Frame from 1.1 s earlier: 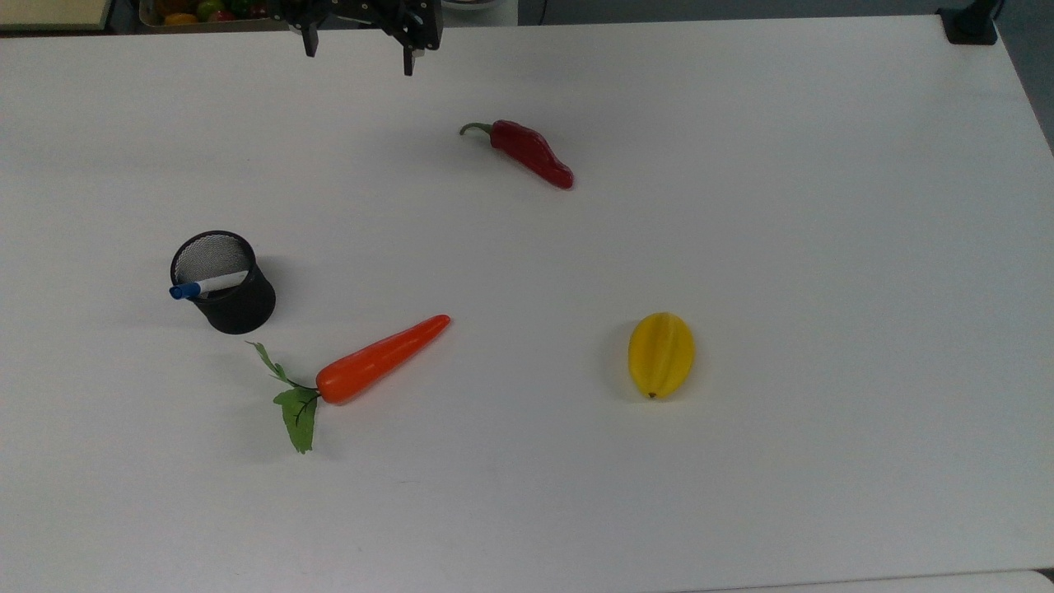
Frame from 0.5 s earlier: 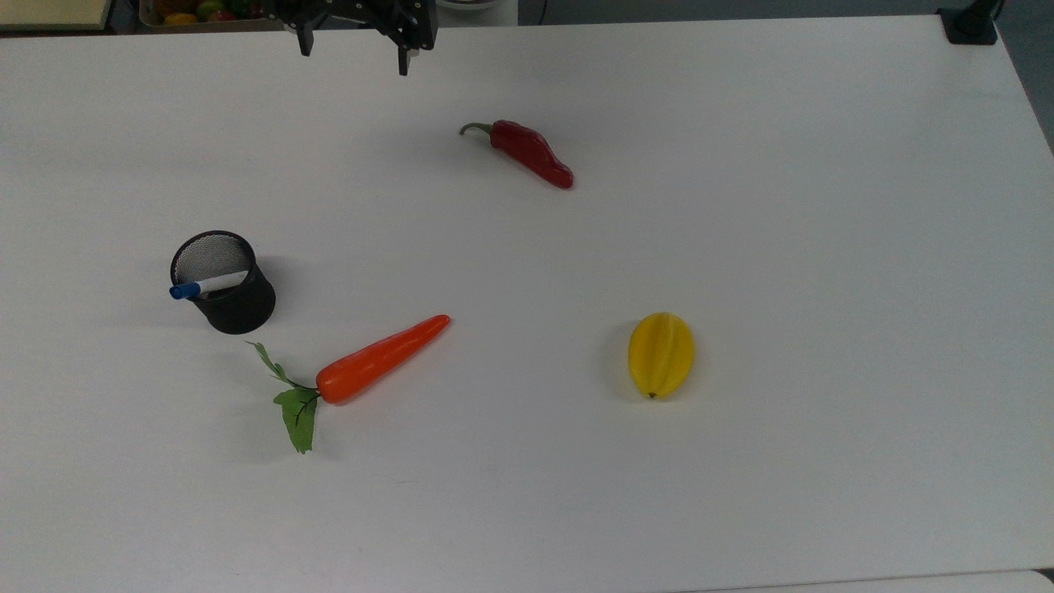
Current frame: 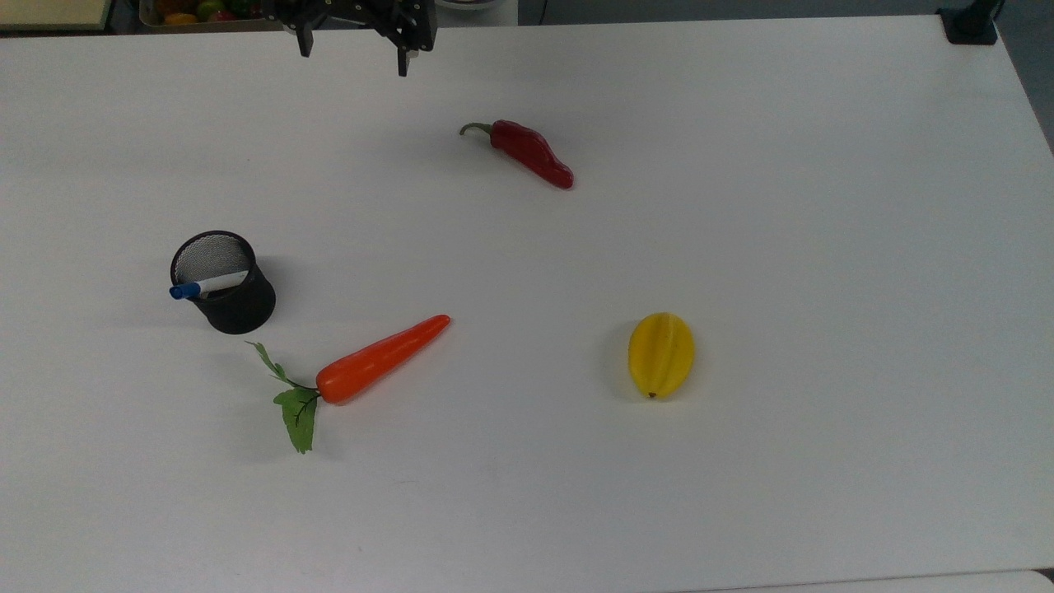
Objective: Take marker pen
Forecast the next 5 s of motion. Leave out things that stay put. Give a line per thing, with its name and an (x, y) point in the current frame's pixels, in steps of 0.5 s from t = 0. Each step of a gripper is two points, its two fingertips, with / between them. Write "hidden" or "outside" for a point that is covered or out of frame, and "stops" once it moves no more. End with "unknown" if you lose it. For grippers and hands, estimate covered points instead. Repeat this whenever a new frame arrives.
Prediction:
white marker with blue cap: (209, 285) (209, 285) (209, 285) (209, 285) (209, 285) (209, 285) (207, 285) (199, 285) (173, 266) (183, 232) (284, 209)
gripper: (312, 52)/(399, 70) (287, 56)/(372, 76) (217, 109)/(299, 132) (154, 168)/(234, 194) (140, 235)/(216, 260) (154, 281)/(202, 297) (168, 293)/(188, 299) (169, 294)/(184, 299) (129, 269)/(146, 275) (107, 217)/(125, 223) (261, 221)/(278, 226)

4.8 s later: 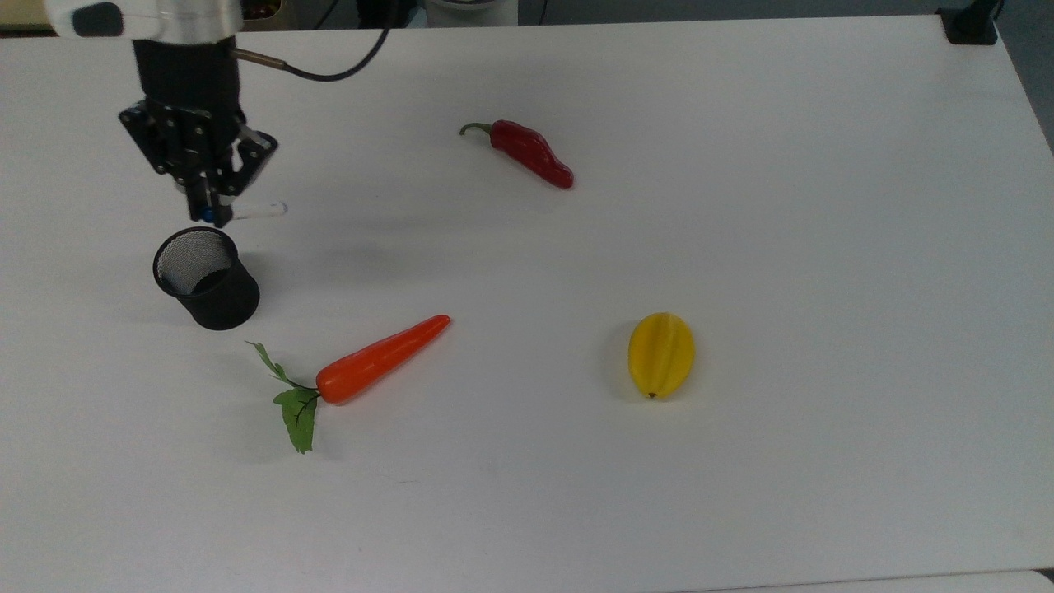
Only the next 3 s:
white marker with blue cap: (244, 212) (368, 202) (455, 188) (475, 200) (485, 217) (499, 219) (503, 219)
gripper: (197, 217)/(215, 222) (353, 215)/(370, 218) (444, 207)/(460, 208) (467, 231)/(482, 232) (464, 236)/(492, 238) (428, 214)/(504, 219) (405, 101)/(489, 111)

